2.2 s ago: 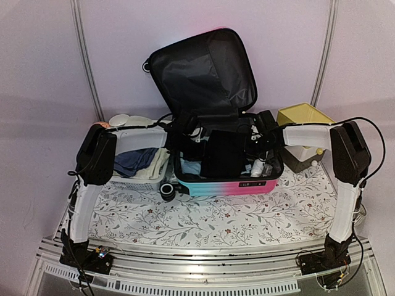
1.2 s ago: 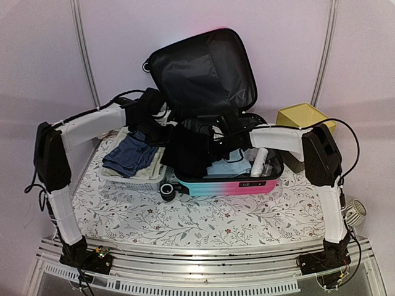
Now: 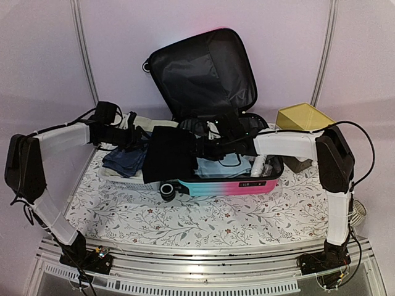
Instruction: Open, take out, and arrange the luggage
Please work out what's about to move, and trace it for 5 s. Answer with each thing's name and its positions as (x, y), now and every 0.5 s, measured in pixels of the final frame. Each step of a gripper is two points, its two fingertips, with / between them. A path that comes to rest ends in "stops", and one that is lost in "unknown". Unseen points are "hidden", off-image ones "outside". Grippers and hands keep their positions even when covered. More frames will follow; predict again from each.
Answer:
black folded garment: (170, 154) (169, 153) (157, 149) (139, 144) (137, 144) (138, 145) stops
robot's left gripper: (144, 145)/(152, 140) (154, 148)/(156, 146) (134, 140)/(134, 140) (124, 143)/(124, 143) (117, 139)/(124, 138) (125, 117)/(125, 117) (144, 153)/(144, 153) (155, 122)/(155, 122) (158, 137)/(158, 137) (149, 126)/(149, 126) (141, 127)/(143, 126)
robot's right gripper: (190, 152)/(198, 154) (195, 151)/(203, 153) (200, 149)/(208, 151) (202, 150)/(210, 152) (203, 149)/(211, 151) (207, 148)/(214, 150) (224, 152)/(231, 154) (238, 144)/(245, 145) (246, 146)/(253, 147) (242, 148)/(250, 149) (239, 149)/(249, 150)

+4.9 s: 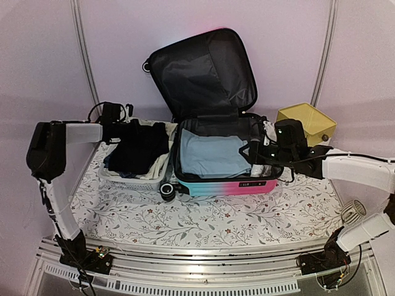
robot's left gripper: (144, 130)/(144, 130) (148, 131)/(157, 130) (166, 150)/(186, 150) (154, 142)/(177, 140) (144, 144)/(167, 141) (145, 147)/(168, 144) (162, 143)/(183, 140) (171, 141)/(189, 131) (176, 147)/(190, 134) (182, 153)/(192, 142) (187, 147)/(187, 146)
robot's right gripper: (240, 150)/(250, 151) (247, 150)/(260, 152) (222, 149)/(234, 151) (187, 161)/(200, 162) (179, 164)/(191, 164) (189, 160)/(190, 160) (199, 146)/(200, 146) (194, 149)/(195, 149) (192, 152)/(193, 152) (192, 153)/(193, 153) (192, 145)/(199, 143)

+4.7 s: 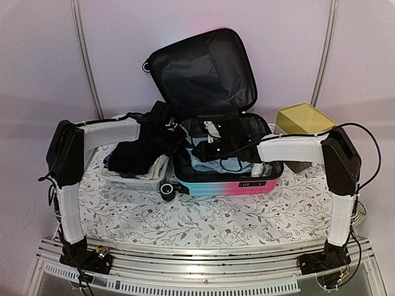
light blue folded garment: (218, 154) (212, 152) (182, 146) (151, 140) (143, 140) (141, 143) (141, 144) (141, 145) (141, 147) (137, 149) (131, 151)
white laundry basket: (136, 160) (136, 160) (136, 160) (136, 160) (136, 160) (136, 160) (136, 160) (136, 160) (136, 160) (131, 162) (125, 164)
robot's left gripper: (188, 150)/(191, 147) (183, 143)/(184, 143) (141, 129)/(142, 129) (114, 126)/(115, 125) (112, 134)/(113, 133) (104, 137)/(113, 135) (120, 113)/(120, 113) (128, 144)/(128, 144) (156, 131)/(156, 131) (145, 138)/(145, 138) (131, 141)/(131, 141)
robot's right gripper: (191, 153)/(193, 153) (199, 141)/(207, 139) (210, 145)/(219, 144) (209, 145)/(217, 144) (208, 142)/(216, 141) (209, 143)/(217, 142) (208, 143)/(216, 143) (211, 148)/(219, 147) (216, 149)/(223, 149) (221, 152)/(229, 152) (245, 144)/(254, 145)

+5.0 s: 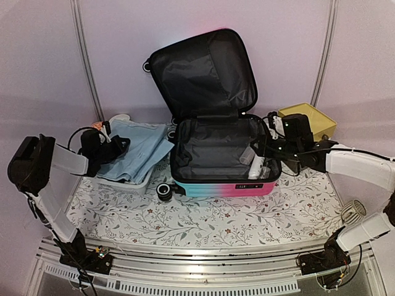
light blue folded garment: (130, 151) (118, 157) (116, 158) stops
white laundry basket: (125, 164) (111, 170) stops
pink and teal suitcase: (215, 119) (215, 119) (205, 119) (194, 119) stops
white bottle: (257, 164) (257, 164) (247, 163) (235, 163) stops
robot's left gripper: (127, 141)/(127, 141) (104, 148)/(105, 147) (127, 129)/(136, 125) (147, 143)/(157, 142) (154, 141)/(165, 141) (162, 141)/(173, 144) (161, 140)/(173, 143) (162, 144)/(174, 147) stops
robot's right gripper: (251, 144)/(261, 146) (272, 145)/(288, 150) (264, 155)/(273, 157) (243, 154)/(254, 155) (262, 126)/(275, 129) (331, 121)/(340, 130) (322, 127)/(330, 138) (324, 128)/(331, 139) (325, 120)/(333, 129) (322, 126)/(327, 133) (318, 124)/(322, 133)

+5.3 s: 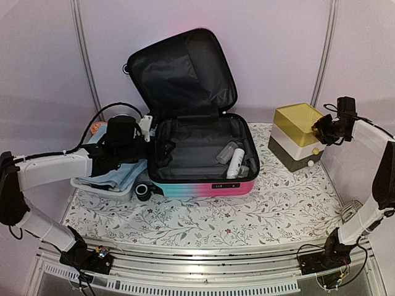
yellow-topped drawer unit: (299, 137) (299, 137) (299, 137) (299, 137) (297, 139) (294, 141) stops
dark drawer with white knob: (294, 155) (294, 155) (294, 155) (294, 155) (292, 158) (289, 162) stops
robot's left gripper: (163, 142)/(175, 145) (163, 142)/(175, 145) (167, 136)/(178, 139) (170, 137)/(181, 140) (169, 137)/(181, 140) (170, 138)/(181, 140) (169, 138)/(181, 141) (171, 142)/(183, 145) stops
robot's right gripper: (312, 126)/(315, 135) (331, 118)/(337, 130) (325, 114)/(337, 120) (324, 120)/(330, 125) (324, 126)/(328, 131) (315, 131)/(320, 140) (318, 131)/(326, 141) (283, 170)/(293, 175) (287, 176)/(295, 187) (292, 174)/(294, 185) (289, 175)/(288, 186)

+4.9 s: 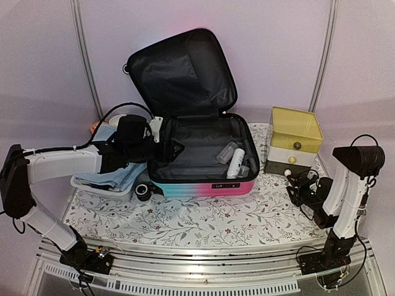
dark drawer with white knob: (288, 163) (288, 163) (288, 163) (288, 163) (287, 167) (287, 172) (285, 173) stops
white bottle: (235, 163) (235, 163) (235, 163) (235, 163) (235, 163) (235, 163) (235, 163) (235, 163) (235, 157) (235, 148) (235, 139)
robot's left gripper: (172, 145)/(184, 148) (173, 147)/(185, 150) (173, 147)/(185, 150) (173, 147)/(185, 150) (173, 147)/(185, 151) (176, 149)/(188, 153) (196, 149)/(209, 155) (222, 163)/(234, 167) (227, 166)/(239, 168) (226, 169)/(232, 170) (229, 143)/(234, 144)
robot's right gripper: (289, 176)/(288, 186) (291, 168)/(290, 178) (290, 168)/(289, 175) (289, 169)/(288, 174) (289, 177)/(289, 182) (287, 183)/(287, 188) (287, 174)/(286, 190) (291, 159)/(288, 176) (297, 174)/(300, 190) (282, 147)/(295, 160) (246, 143)/(258, 148)

